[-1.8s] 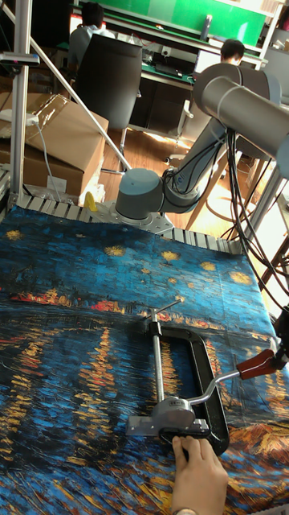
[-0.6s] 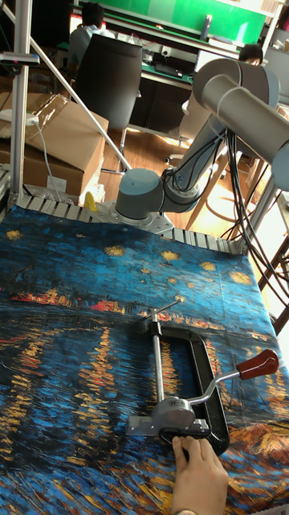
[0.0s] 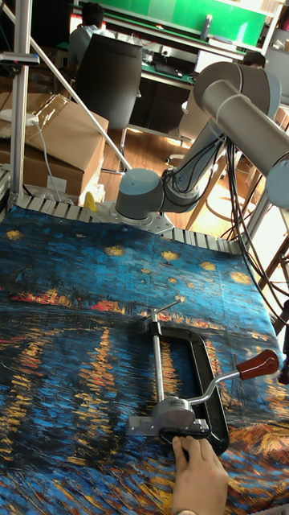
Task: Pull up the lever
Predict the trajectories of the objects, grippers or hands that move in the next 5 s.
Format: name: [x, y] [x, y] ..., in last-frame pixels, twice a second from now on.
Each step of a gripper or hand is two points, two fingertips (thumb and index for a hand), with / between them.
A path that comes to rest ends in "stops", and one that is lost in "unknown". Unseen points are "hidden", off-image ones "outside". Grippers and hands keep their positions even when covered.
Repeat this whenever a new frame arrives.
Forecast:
metal lever with red-brown handle: [239, 373] [239, 373] [239, 372] [239, 372] [240, 372] [238, 368] [236, 365] [234, 363] [225, 356] [216, 350] [206, 344]
black two-finger gripper: [282, 378]/[284, 382] [270, 376]/[273, 380] [266, 367]/[270, 371] [270, 369]/[273, 373] [273, 371]/[277, 374] [276, 363]/[280, 366] [275, 359]/[278, 363] [273, 358]/[276, 361] [259, 348]/[263, 352] [246, 339]/[249, 342] [231, 330]/[234, 333]

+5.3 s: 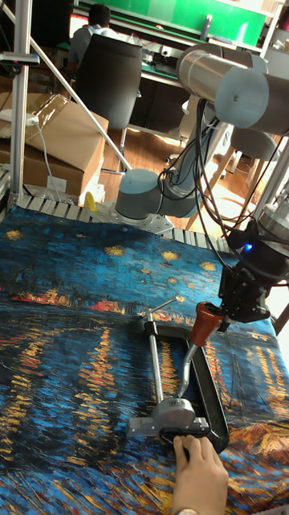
metal lever with red-brown handle: [198, 342] [197, 342] [197, 342] [197, 342] [197, 342] [197, 342] [197, 342] [197, 342] [197, 342] [196, 342] [192, 341]
black two-finger gripper: [219, 327]/[222, 330] [226, 332]/[229, 335] [232, 337]/[238, 344] [237, 341]/[246, 354] [242, 344]/[255, 364] [241, 340]/[250, 353] [240, 337]/[244, 342] [242, 338]/[245, 341] [235, 336]/[238, 339] [220, 331]/[223, 334] [213, 332]/[216, 335]
human hand: [182, 463]/[177, 437] [179, 453]/[185, 434] [180, 444]/[194, 421] [184, 438]/[201, 403] [188, 432]/[209, 384] [185, 467]/[194, 420] [181, 502]/[179, 457] [170, 497]/[174, 447] [159, 491]/[175, 434] [154, 493]/[177, 434] [149, 492]/[177, 435]

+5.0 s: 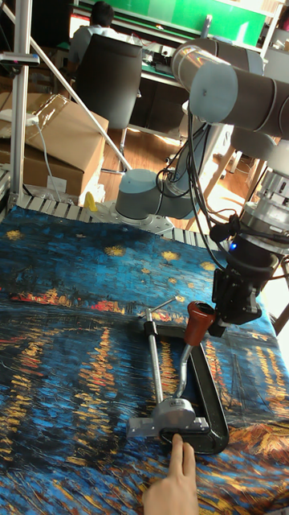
metal lever with red-brown handle: [192, 341] [192, 341] [191, 341] [191, 341] [176, 343] [161, 344] [148, 346] [142, 348] [139, 348] [140, 347] [141, 346]
black two-finger gripper: [213, 332]/[216, 335] [212, 329]/[216, 333] [215, 329]/[218, 333] [217, 330]/[220, 333] [197, 332]/[200, 336] [177, 335]/[180, 338] [159, 338]/[161, 342] [147, 345]/[149, 348] [141, 346]/[143, 350] [145, 340]/[147, 344] [149, 334]/[151, 337]

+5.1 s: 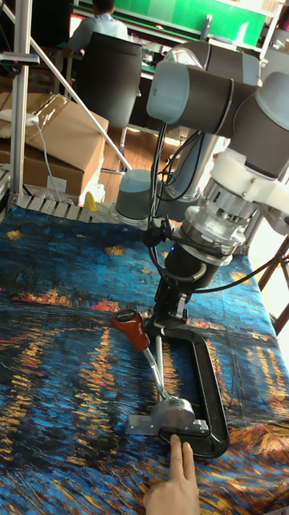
metal lever with red-brown handle: [141, 346] [140, 346] [140, 346] [140, 346] [140, 346] [140, 346] [140, 347] [139, 348] [137, 348] [135, 349] [133, 349]
black two-finger gripper: [150, 333]/[152, 336] [145, 337]/[147, 341] [139, 342]/[142, 345] [146, 339]/[149, 343] [151, 334]/[154, 338] [149, 331]/[152, 334] [147, 330]/[150, 334] [144, 331]/[147, 334] [143, 332]/[145, 336] [142, 335]/[145, 339] [141, 339]/[144, 342]

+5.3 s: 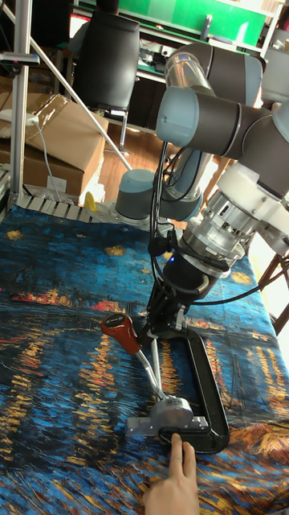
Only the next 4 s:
metal lever with red-brown handle: [132, 349] [138, 348] stops
black two-finger gripper: [140, 341]/[143, 344] [149, 331]/[152, 335] [174, 322]/[176, 326] [187, 320]/[191, 323] [191, 321]/[195, 324] [184, 325]/[188, 327] [178, 323]/[183, 325] [174, 319]/[178, 320] [171, 316]/[175, 317]
human hand: [149, 492]/[176, 434] [149, 492]/[176, 434] [154, 496]/[171, 436] outside outside outside outside outside outside

